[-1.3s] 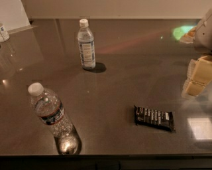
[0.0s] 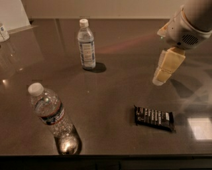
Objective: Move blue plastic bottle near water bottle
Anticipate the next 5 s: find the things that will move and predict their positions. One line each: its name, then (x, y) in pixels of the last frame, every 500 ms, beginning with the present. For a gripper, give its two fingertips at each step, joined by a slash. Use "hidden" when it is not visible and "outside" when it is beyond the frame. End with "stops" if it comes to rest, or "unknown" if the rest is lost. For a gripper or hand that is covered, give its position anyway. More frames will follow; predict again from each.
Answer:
robot gripper: (157, 83)/(159, 33) (140, 74)/(145, 30) (126, 66)/(135, 27) (116, 58)/(127, 23) (108, 52)/(121, 20) (100, 51)/(114, 21) (90, 52)/(105, 23) (81, 52)/(97, 24) (79, 51)/(92, 27) (80, 49)/(90, 32) (81, 47)/(87, 36)

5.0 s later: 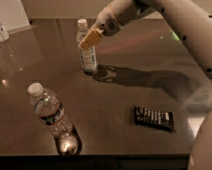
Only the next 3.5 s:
blue-labeled plastic bottle: (86, 48) (92, 53) (97, 61) (99, 71) (96, 79) (92, 88) (88, 95) (86, 98)
robot gripper: (81, 47)/(87, 36) (88, 53)/(93, 41) (93, 62)/(98, 48) (96, 73)/(100, 56) (94, 83)/(98, 64) (89, 93)/(93, 73) (85, 100)/(90, 79) (83, 103)/(87, 82)

